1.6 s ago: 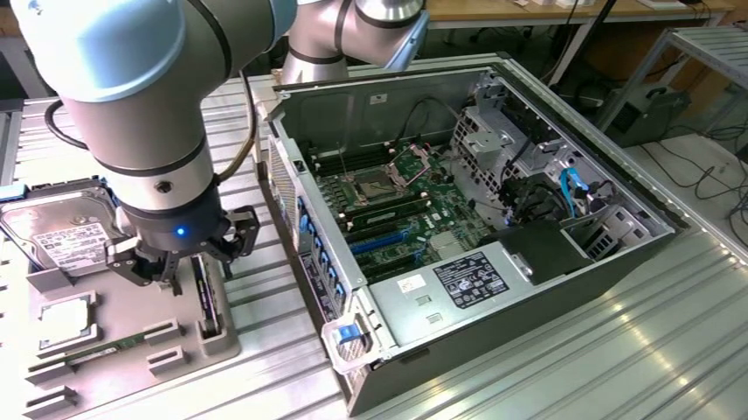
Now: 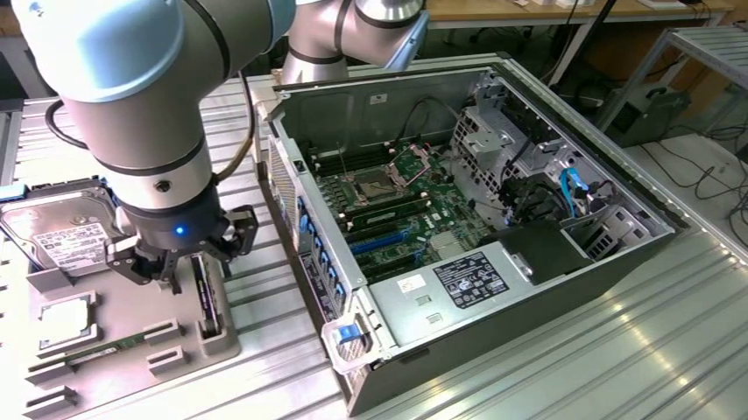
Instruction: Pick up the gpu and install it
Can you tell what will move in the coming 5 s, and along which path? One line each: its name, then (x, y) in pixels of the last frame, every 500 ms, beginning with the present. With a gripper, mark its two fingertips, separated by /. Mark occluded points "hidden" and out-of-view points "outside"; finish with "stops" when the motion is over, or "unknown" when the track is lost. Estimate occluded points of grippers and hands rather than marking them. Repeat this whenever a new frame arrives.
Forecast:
graphics card: (203, 287) (203, 287) (203, 287) (203, 287) (202, 284) (197, 278) (193, 272) (191, 270) (189, 268) (187, 265) (184, 261)
gripper: (225, 273)/(180, 287) (224, 270)/(179, 284) (224, 268)/(179, 282) (225, 274)/(182, 288) (213, 285)/(198, 289) (206, 273)/(190, 277) (201, 265)/(183, 270) (198, 263)/(181, 268) (196, 261)/(179, 265) (194, 258)/(176, 262) (192, 255)/(173, 259)

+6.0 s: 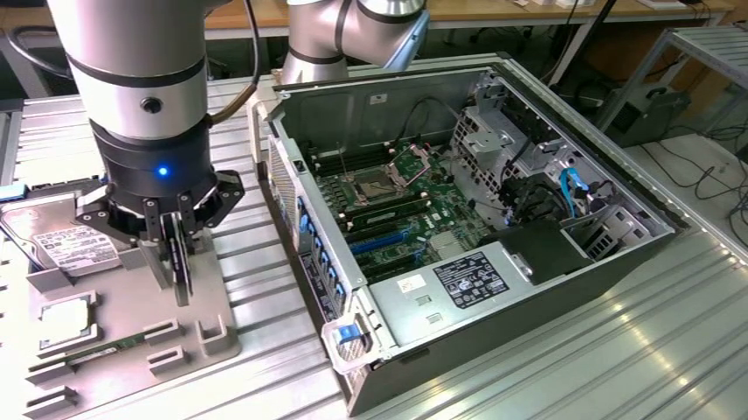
graphics card: (179, 255) (178, 254) (177, 252) (178, 250) (183, 249) (188, 247) (192, 246) (192, 243) (192, 240) stops
gripper: (187, 249)/(168, 254) (184, 247)/(165, 251) (185, 245)/(165, 249) (184, 244)/(165, 248) (184, 244)/(165, 248) (191, 242)/(172, 247) (201, 240)/(183, 244) (203, 237)/(184, 242) (203, 234)/(185, 239) stops

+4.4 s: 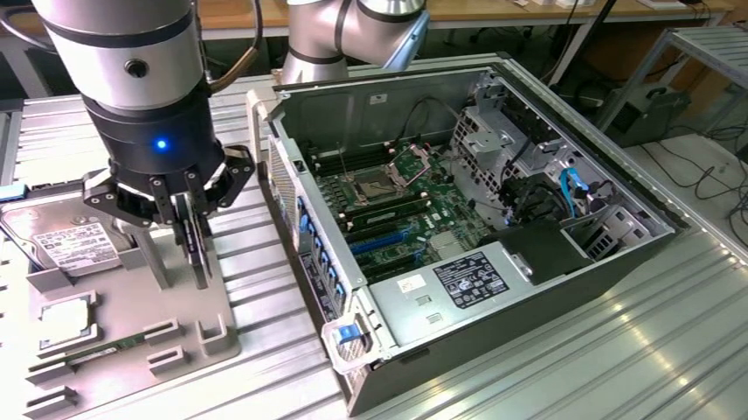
graphics card: (192, 238) (192, 236) (192, 234) (192, 232) (192, 230) (191, 227) (190, 224) (190, 221) (189, 219) stops
gripper: (204, 232)/(185, 237) (204, 230)/(185, 235) (204, 228)/(185, 233) (204, 226)/(185, 231) (204, 224)/(185, 229) (204, 221)/(184, 226) (203, 219)/(184, 224) (203, 216)/(183, 221) (202, 213)/(182, 218) stops

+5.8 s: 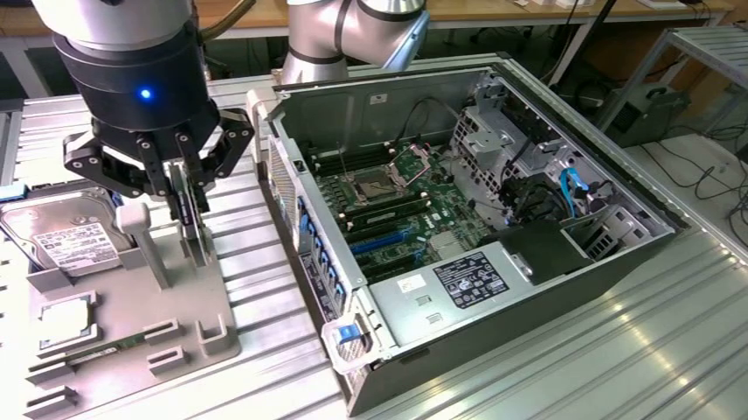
graphics card: (188, 211) (186, 203) (183, 195) (181, 187) (179, 178) (176, 171) (175, 166) (174, 161) (174, 157) (176, 156) (188, 155)
gripper: (201, 207)/(180, 212) (199, 201)/(178, 206) (197, 192)/(175, 197) (195, 185)/(173, 190) (193, 178)/(170, 183) (191, 172)/(168, 177) (189, 167)/(166, 172) (188, 160)/(164, 165) (187, 160)/(164, 165) (190, 159)/(167, 164) (198, 158)/(175, 163)

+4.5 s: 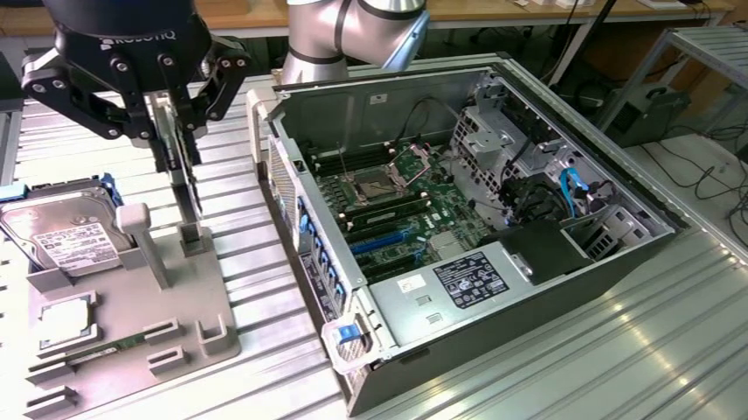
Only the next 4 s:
graphics card: (176, 156) (188, 155) (199, 153) (208, 152) (217, 150) (226, 149) (237, 147) (245, 146) (250, 145)
gripper: (190, 159)/(167, 164) (198, 158)/(175, 163) (210, 156)/(187, 161) (218, 154)/(196, 159) (225, 153)/(204, 158) (232, 152)/(211, 157) (244, 150)/(222, 155) (250, 149)/(230, 153) (255, 148)/(235, 152)

